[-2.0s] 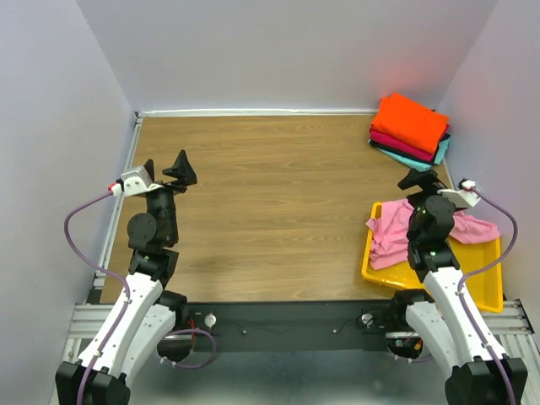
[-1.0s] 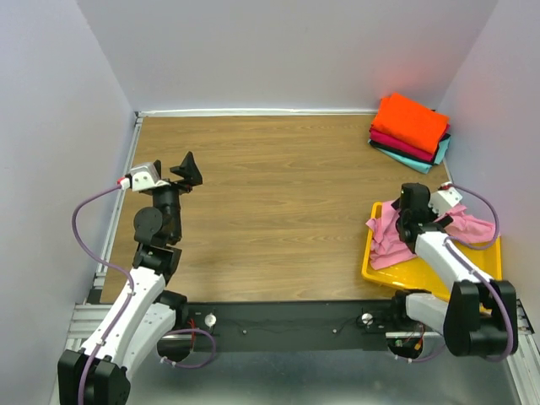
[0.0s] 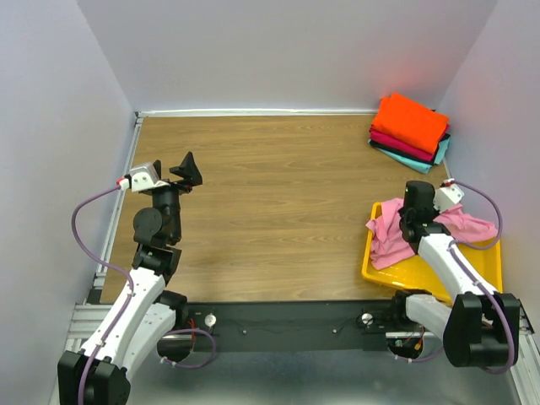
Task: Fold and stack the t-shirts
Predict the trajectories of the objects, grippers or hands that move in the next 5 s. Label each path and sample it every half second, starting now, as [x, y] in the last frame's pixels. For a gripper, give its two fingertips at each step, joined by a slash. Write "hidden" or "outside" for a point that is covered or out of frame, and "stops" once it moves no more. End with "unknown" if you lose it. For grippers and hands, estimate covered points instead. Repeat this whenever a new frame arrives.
pink t-shirt: [421, 229] [384, 193] [311, 152] [298, 175] [300, 175] [301, 175] [301, 175] [301, 175] [301, 175] [290, 174] [289, 174]
robot's left gripper: [159, 159]/[189, 152] [163, 160]/[192, 152] [167, 158]/[195, 153] [193, 152]/[219, 149] [253, 152]/[273, 156] [281, 166]/[296, 170] [273, 176]/[289, 177] [280, 169]/[294, 169] [289, 166]/[289, 166] [242, 145]/[250, 145] [235, 178]/[252, 177]
robot's right gripper: [414, 209]/[414, 209] [417, 142]/[417, 142] [315, 101]/[315, 101] [301, 149]/[327, 153] [314, 186]/[340, 191] [331, 178]/[357, 186] [331, 178]/[357, 185] [332, 178]/[357, 185] [332, 179]/[357, 186] [319, 185]/[342, 190] [315, 183]/[338, 188]

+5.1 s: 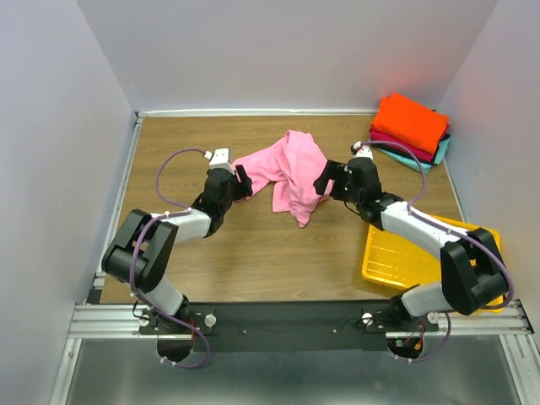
pink t-shirt: [289, 174] [289, 174] [289, 174] [288, 173] [284, 170] [280, 169] [260, 167] [247, 172] stops
robot's left gripper: [233, 181]/[250, 179] [236, 191]/[249, 190] [242, 193]/[242, 193] [233, 156]/[233, 156] [213, 147]/[213, 147] [210, 142]/[210, 142] [180, 131]/[180, 131] [173, 130]/[173, 130] [173, 130]/[173, 130] stops
robot's right gripper: [315, 183]/[338, 187] [315, 180]/[338, 184] [315, 180]/[338, 184] [302, 193]/[324, 194] [274, 205]/[292, 202] [266, 204]/[283, 202] [290, 192]/[311, 191] [302, 182]/[323, 183] [300, 200]/[319, 199] [304, 201]/[311, 201] [315, 184]/[315, 184]

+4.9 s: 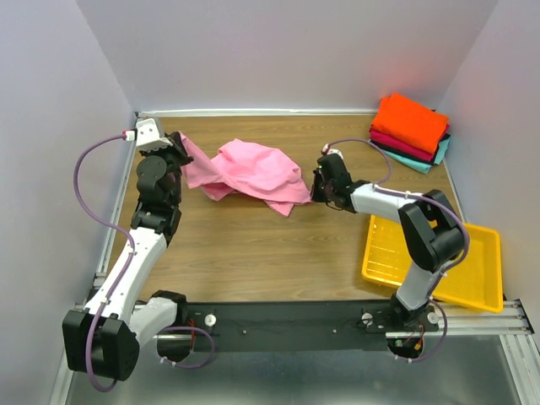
pink t-shirt: [246, 173] [256, 166] [264, 193] [264, 193] [264, 193] [264, 193] [256, 173] [248, 152] [217, 167] [257, 186] [248, 102]
robot's left gripper: [176, 132]/[176, 132] [165, 124]/[165, 124] [167, 142]/[167, 142] [168, 143]/[168, 143] [168, 143]/[168, 143] [168, 143]/[168, 143] [167, 139]/[167, 139] [138, 73]/[138, 73] [64, 77]/[64, 77] [154, 37]/[154, 37] [157, 18]/[157, 18]
robot's right gripper: [312, 194]/[312, 194] [324, 135]/[324, 135] [307, 197]/[329, 198] [312, 224]/[331, 226] [317, 243]/[335, 246] [323, 246]/[328, 247] [319, 207]/[319, 207] [338, 103]/[338, 103] [376, 75]/[376, 75] [352, 78]/[352, 78] [359, 55]/[359, 55]

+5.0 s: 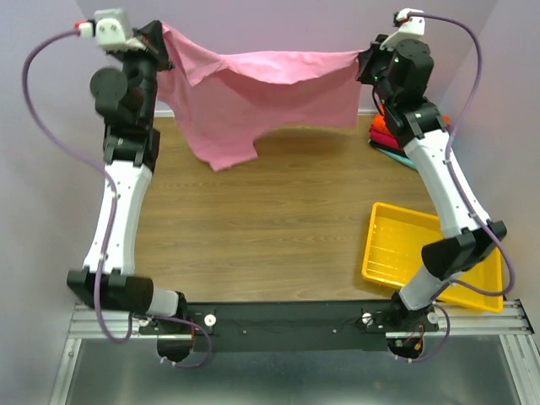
pink t-shirt: [247, 96] [252, 146] [256, 197] [256, 188] [256, 179] stops
robot's left gripper: [154, 21]/[154, 21] [65, 81]/[65, 81] [114, 35]/[114, 35] [177, 51]/[203, 45] [177, 96]/[204, 88] [184, 159]/[207, 148] [191, 172]/[213, 161] [198, 174]/[217, 166] [193, 188]/[213, 177] [172, 194]/[192, 178] [158, 197]/[178, 181]
robot's right gripper: [360, 55]/[360, 55] [384, 71]/[384, 71] [380, 70]/[380, 70] [330, 78]/[355, 83] [333, 111]/[359, 115] [275, 168]/[299, 164] [266, 190]/[287, 187] [265, 186]/[286, 185] [269, 176]/[291, 175] [247, 195]/[266, 186] [212, 217]/[227, 205]

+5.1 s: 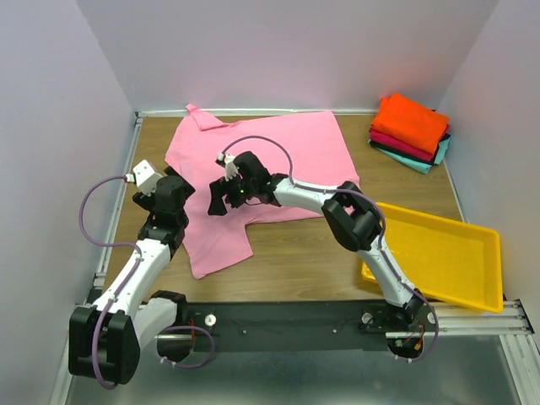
pink t-shirt: [256, 179] [257, 175] [264, 169] [269, 164] [269, 164] [269, 164] [270, 162] [265, 163] stops
robot's left gripper: [158, 196]/[178, 180] [162, 195]/[183, 180] [179, 198]/[199, 186] [215, 218]/[233, 212] [220, 229]/[237, 223] [229, 225]/[229, 225] [226, 199]/[226, 199] [190, 189]/[190, 189] [179, 186]/[179, 186] stops
robot's right gripper: [209, 214]/[225, 203] [202, 195]/[220, 189] [225, 163]/[244, 162] [229, 154]/[249, 151] [276, 158]/[297, 158] [298, 152]/[318, 154] [309, 175]/[331, 178] [333, 191]/[358, 197] [344, 206]/[369, 212] [348, 208]/[371, 214] [355, 207]/[373, 213]

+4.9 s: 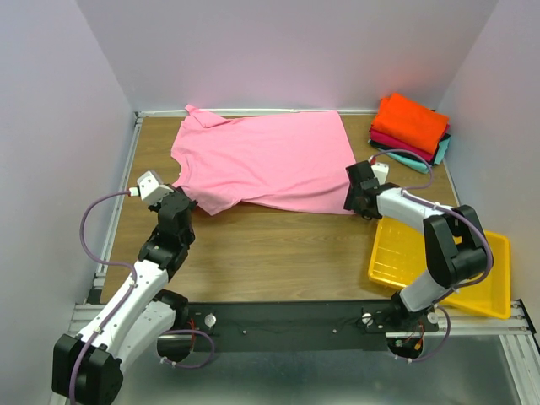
pink t-shirt: [263, 161] [263, 161] [264, 165] [266, 169] [264, 172] [266, 164] [267, 160] stops
robot's left gripper: [178, 188]/[178, 188] [178, 188]/[178, 188] [175, 190]/[175, 190] [175, 199]/[175, 199] [186, 196]/[186, 196] [182, 171]/[182, 171] [187, 154]/[187, 154] [172, 152]/[194, 139] [166, 182]/[188, 168] [160, 203]/[176, 191] [170, 208]/[184, 198]
robot's right gripper: [353, 207]/[373, 213] [357, 209]/[362, 210] [363, 211]/[363, 211] [366, 214]/[366, 214] [362, 204]/[362, 204] [355, 178]/[355, 178] [360, 167]/[360, 167] [346, 154]/[366, 160] [318, 149]/[339, 152] [247, 177]/[262, 171] [214, 188]/[226, 180]

